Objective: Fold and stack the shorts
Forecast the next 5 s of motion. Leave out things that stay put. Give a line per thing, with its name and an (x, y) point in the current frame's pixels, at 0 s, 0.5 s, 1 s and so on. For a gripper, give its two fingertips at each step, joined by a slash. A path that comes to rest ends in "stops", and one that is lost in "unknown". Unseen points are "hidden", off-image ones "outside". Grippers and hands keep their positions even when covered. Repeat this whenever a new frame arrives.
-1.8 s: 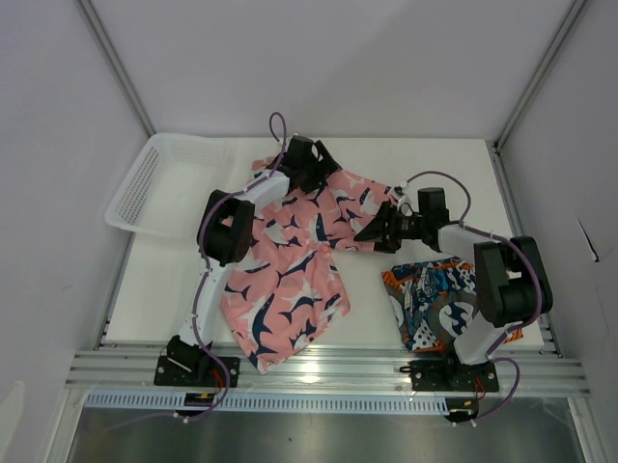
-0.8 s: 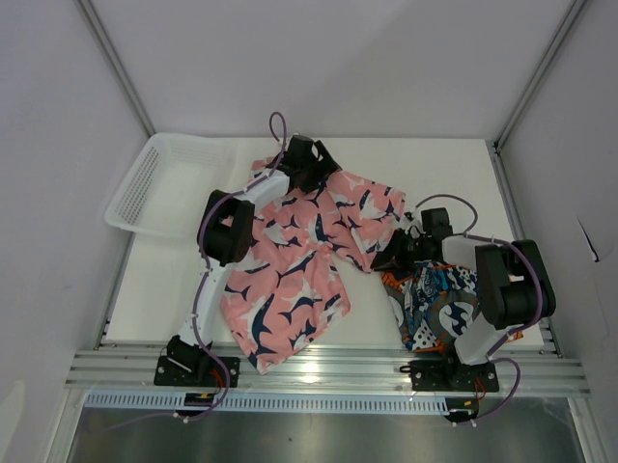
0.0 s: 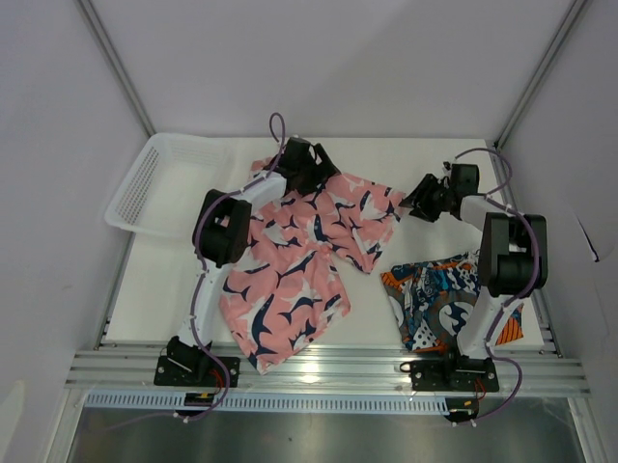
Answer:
pink shark-print shorts: (300, 255) (300, 255) (300, 255) (303, 252) (307, 247) (311, 242) (318, 237) (323, 234) stops
robot's left gripper: (318, 189)/(339, 174) (316, 190)/(337, 176) (316, 190)/(337, 176) (316, 190)/(337, 176) (315, 190)/(336, 176) (303, 166)/(323, 150) (274, 171)/(298, 156) (239, 193)/(268, 179) (225, 222)/(251, 210) (223, 223)/(247, 211) (224, 224)/(247, 214)
robot's right gripper: (400, 204)/(409, 212) (396, 191)/(403, 198) (392, 195)/(397, 199) (391, 201)/(394, 204) (395, 192)/(395, 192) (408, 169)/(408, 169) (424, 147)/(431, 166) (403, 157)/(418, 171) (319, 255)/(337, 250) (298, 332)/(313, 317) (298, 347)/(306, 338)

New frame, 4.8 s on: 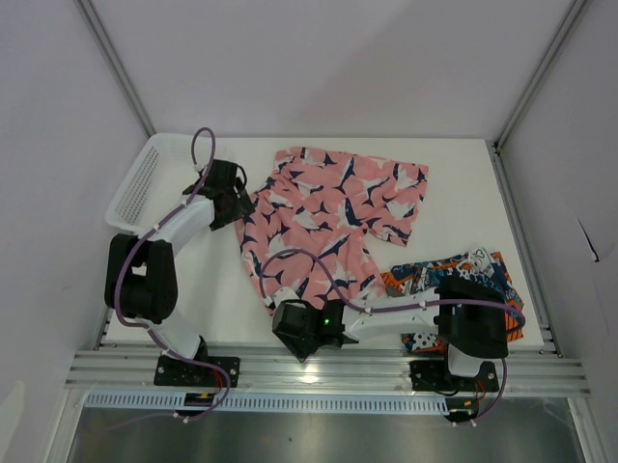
pink shark-print shorts: (323, 234) (326, 235) (329, 236) (331, 236) (331, 236) (325, 240) (319, 243) (318, 238) (319, 225) (320, 212) (320, 204)
robot's left gripper: (224, 224)/(247, 213) (227, 226)/(247, 217) (235, 231)/(250, 224) (237, 230)/(253, 222) (243, 226)/(249, 223) (247, 223)/(247, 223) (230, 236)/(230, 236) (213, 233)/(213, 233) (223, 210)/(223, 210) (223, 195)/(223, 195) (229, 186)/(229, 186)
robot's right gripper: (297, 350)/(310, 336) (303, 345)/(303, 345) (318, 348)/(318, 348) (324, 345)/(324, 345) (332, 339)/(332, 339) (320, 352)/(320, 352) (312, 362)/(312, 362) (341, 277)/(341, 277) (380, 213)/(380, 213) (383, 177)/(383, 177) (390, 169)/(390, 169)

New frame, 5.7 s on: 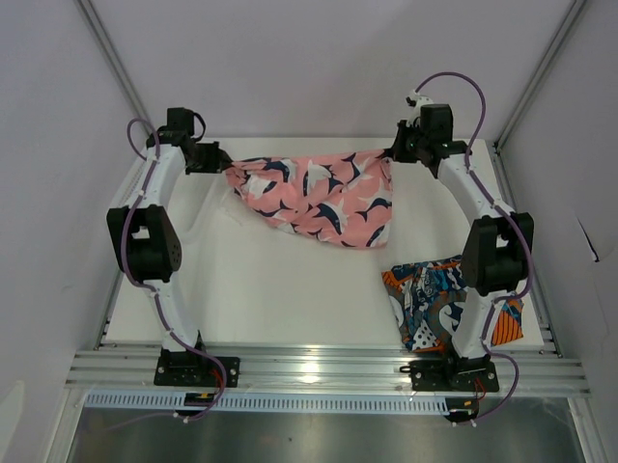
pink shark-print shorts: (320, 196) (322, 190) (323, 190) (323, 190) (323, 190) (323, 190) (327, 193) (348, 207) stops
robot's left gripper: (233, 166)/(233, 166) (241, 156)/(240, 154) (244, 144)/(242, 114) (242, 159)/(256, 133) (242, 199)/(263, 179) (242, 212)/(265, 194) (239, 219)/(262, 201) (237, 221)/(260, 203) (248, 216)/(266, 203) (265, 207)/(271, 203) (273, 217)/(276, 214)
robot's right gripper: (391, 154)/(391, 154) (389, 156)/(389, 156) (387, 150)/(408, 156) (385, 178)/(402, 187) (376, 196)/(399, 204) (332, 203)/(351, 204) (316, 215)/(324, 218) (366, 215)/(378, 221) (309, 201)/(318, 203) (290, 208)/(296, 211) (282, 218)/(289, 220)

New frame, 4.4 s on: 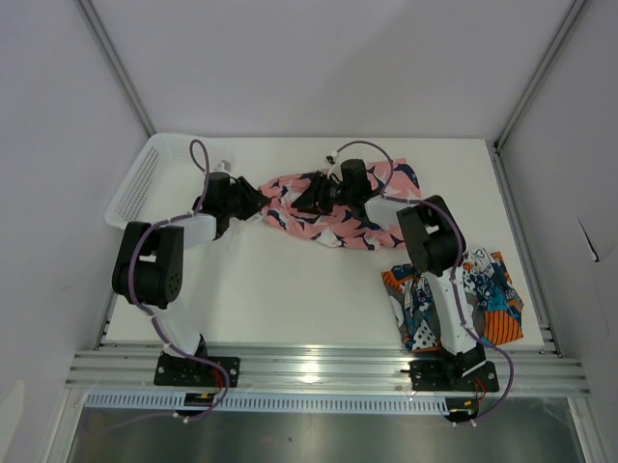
pink shark-print shorts: (348, 207) (351, 208) (354, 209) (355, 213) (355, 214) (358, 214) stops
robot's left gripper: (263, 206)/(270, 201) (271, 214)/(275, 211) (275, 237)/(280, 234) (244, 234)/(258, 222) (254, 239)/(269, 227) (256, 239)/(270, 227) (260, 229)/(274, 216) (263, 220)/(278, 209) (265, 210)/(281, 201) (269, 211)/(282, 204) (270, 212)/(281, 205)
robot's right gripper: (292, 206)/(298, 210) (281, 216)/(288, 219) (291, 233)/(298, 233) (292, 239)/(301, 240) (285, 232)/(293, 232) (279, 227)/(285, 227) (284, 225)/(290, 226) (284, 224)/(289, 225) (282, 221)/(288, 222) stops

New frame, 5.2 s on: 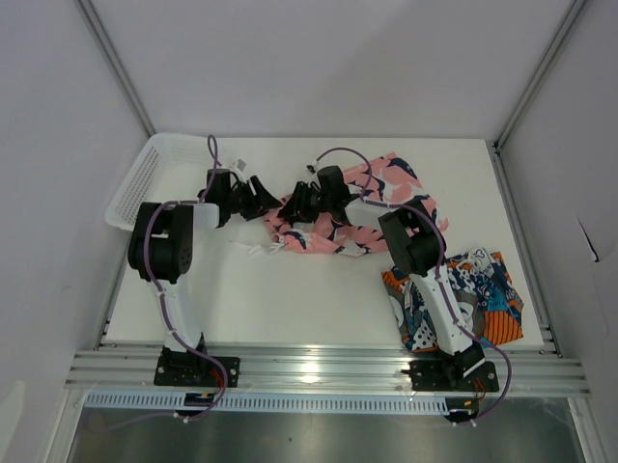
robot's left gripper: (270, 211)/(281, 205) (270, 212)/(280, 205) (271, 212)/(282, 204) (272, 212)/(283, 204) (275, 215)/(285, 208) (281, 212)/(281, 212) (278, 216)/(278, 216) (272, 211)/(272, 211) (271, 215)/(271, 215) (271, 216)/(271, 216) (260, 219)/(276, 207)
robot's right gripper: (280, 216)/(286, 219) (276, 212)/(286, 217) (276, 211)/(289, 216) (286, 199)/(295, 207) (284, 192)/(292, 201) (284, 195)/(293, 205) (290, 203)/(309, 198) (290, 255)/(308, 231) (289, 260)/(299, 233) (284, 250)/(287, 240) (286, 246)/(287, 244)

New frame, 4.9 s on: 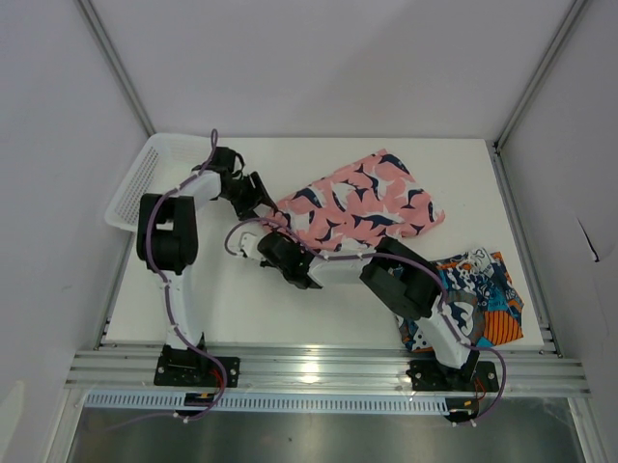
pink shark-print shorts: (361, 205) (368, 203) (371, 201) (371, 201) (371, 201) (371, 201) (371, 201) (357, 205) (342, 210) (328, 214) (320, 208)
robot's left gripper: (261, 219)/(276, 208) (254, 224)/(270, 208) (272, 235)/(285, 217) (278, 232)/(289, 213) (284, 239)/(295, 219) (287, 232)/(295, 211) (293, 225)/(295, 221) (292, 219)/(292, 219) (275, 222)/(275, 222) (254, 213)/(254, 213) (247, 198)/(247, 198)
robot's right gripper: (286, 246)/(287, 244) (294, 243)/(295, 241) (295, 239)/(296, 237) (294, 236)/(295, 234) (294, 233)/(295, 231) (293, 232)/(295, 230) (292, 234)/(293, 232) (293, 228)/(301, 220) (324, 211)/(324, 211) (315, 229)/(315, 229) (313, 234)/(313, 234)

